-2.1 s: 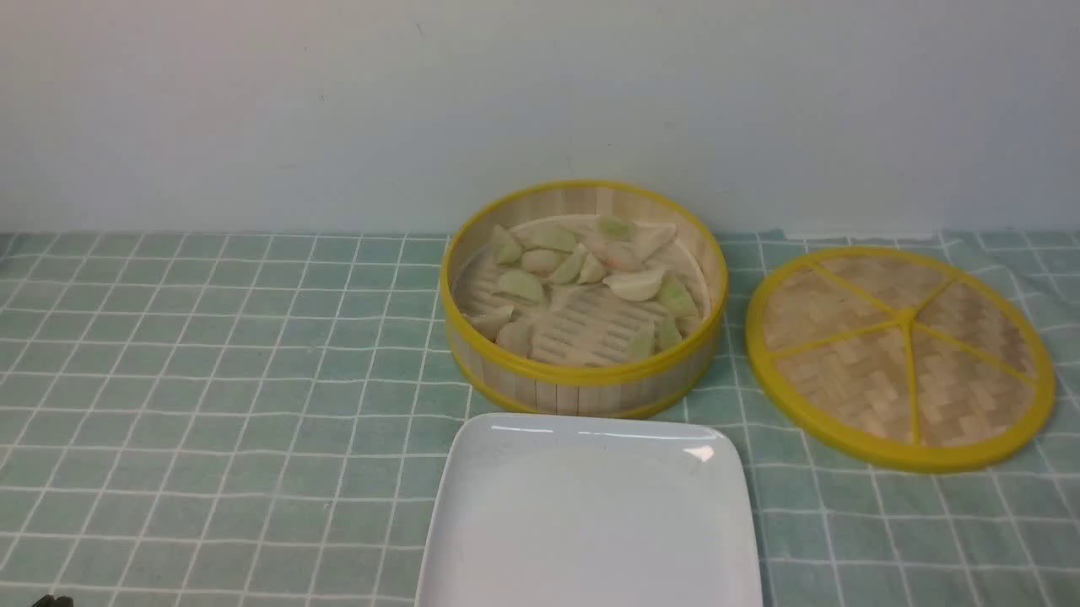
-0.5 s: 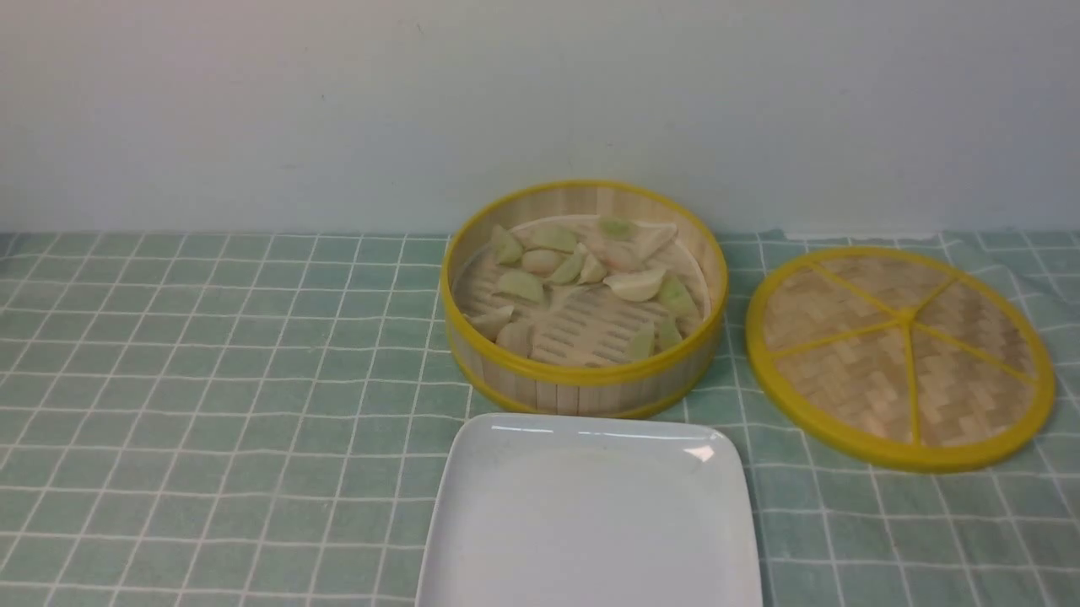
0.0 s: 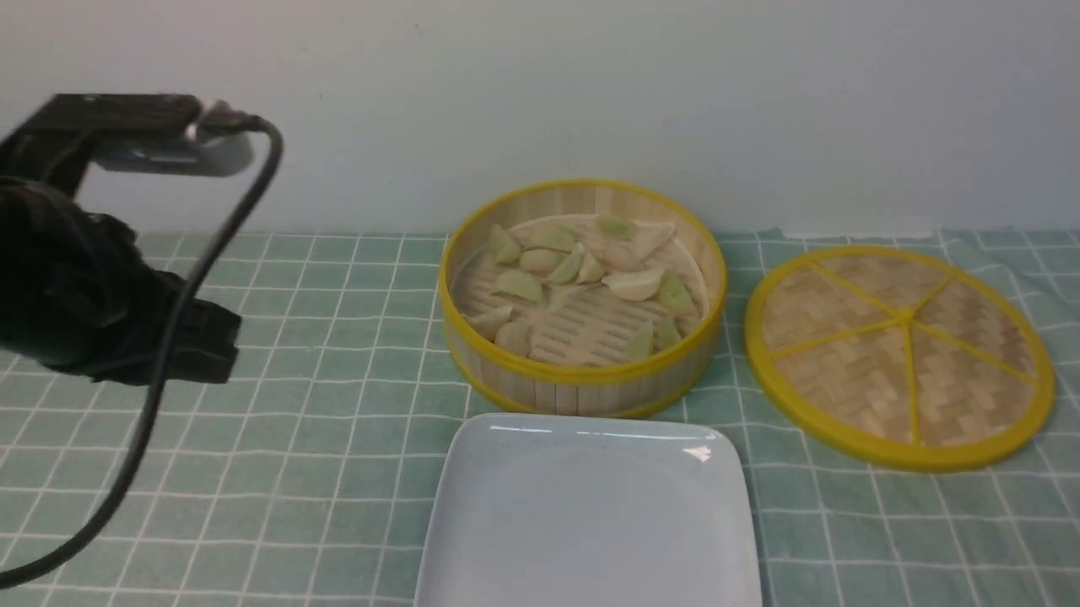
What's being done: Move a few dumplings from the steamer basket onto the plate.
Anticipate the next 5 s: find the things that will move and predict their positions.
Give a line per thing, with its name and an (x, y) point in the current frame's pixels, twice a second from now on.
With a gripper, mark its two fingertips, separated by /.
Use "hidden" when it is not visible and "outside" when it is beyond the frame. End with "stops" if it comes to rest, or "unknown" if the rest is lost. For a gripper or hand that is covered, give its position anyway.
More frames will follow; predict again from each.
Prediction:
green dumpling: (520, 287) (520, 287) (520, 287) (527, 265) (535, 243) (547, 301) (561, 412) (575, 522) (580, 567) stops
white dumpling: (489, 320) (489, 320) (489, 320) (491, 310) (494, 299) hidden hidden hidden hidden hidden (478, 290)
robot's left gripper: (226, 346)/(226, 346) (427, 223)/(427, 223) (490, 221)/(504, 233) (517, 270)/(547, 301) (527, 235)/(541, 247) (502, 229)/(517, 242) (520, 471)/(536, 488) (567, 534)/(595, 566) (477, 380)/(480, 382) (290, 386)/(290, 386) (120, 390)/(120, 390)
robot's right gripper: outside outside outside (1078, 480)/(1078, 480) (1078, 486)/(1078, 486) (1078, 498)/(1078, 498) (1078, 505)/(1078, 505) (1072, 506)/(1072, 506) (918, 289)/(918, 289) (668, 262)/(689, 251) (654, 288)/(687, 273)

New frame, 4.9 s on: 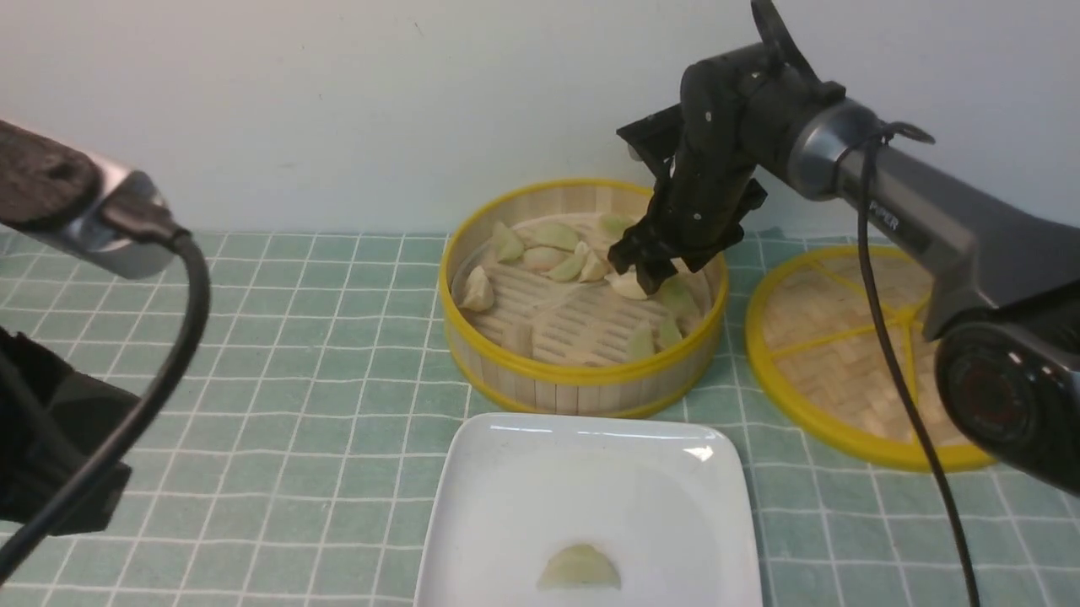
green dumpling: (677, 297) (672, 293) (674, 278) (666, 302) (680, 305) (673, 453) (658, 516) (639, 521) (619, 526) stops
white dumpling: (634, 283) (623, 275) (624, 261) (614, 297) (626, 290) stops
robot's left gripper: (150, 401)/(150, 401) (87, 406)/(87, 406) (87, 405)/(87, 405) (86, 405)/(86, 405) (86, 406)/(86, 406) (86, 406)/(86, 406) (87, 405)/(87, 405) (108, 358)/(108, 358) (178, 240)/(178, 240) (173, 217)/(173, 217) (50, 374)/(50, 374)
robot's right gripper: (653, 287)/(692, 269) (654, 275)/(656, 274) (676, 254)/(677, 254) (647, 283)/(649, 282) (677, 224)/(679, 223) (669, 453)/(671, 452) (638, 496)/(666, 485) (864, 252)/(867, 251) outside outside outside

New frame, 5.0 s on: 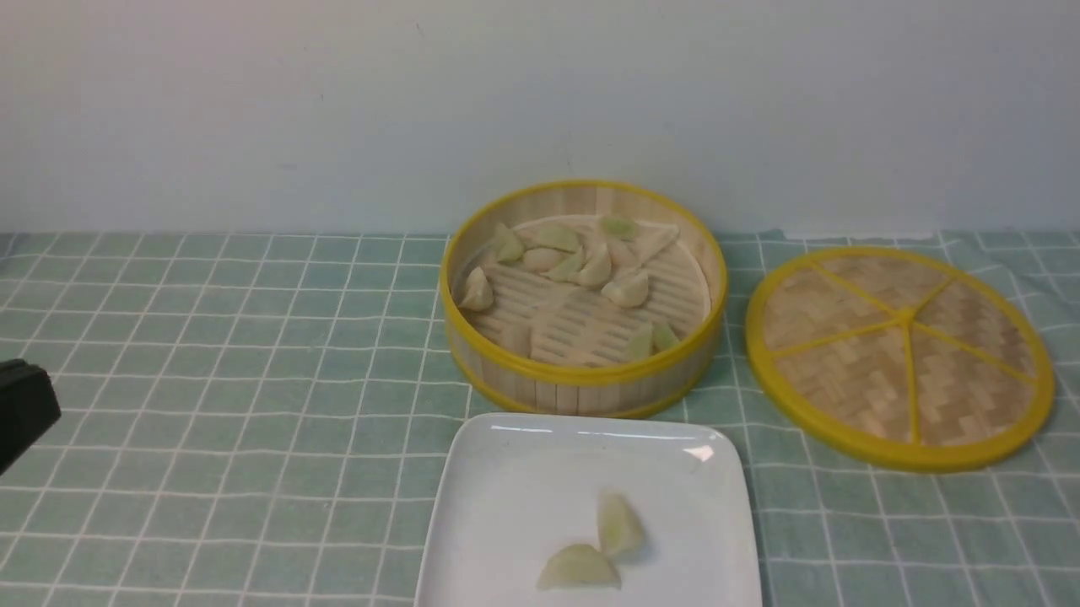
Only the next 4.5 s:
robot's left gripper: (50, 374)/(50, 374) (58, 395)/(58, 395) (81, 590)/(81, 590) (100, 605)/(100, 605) stops

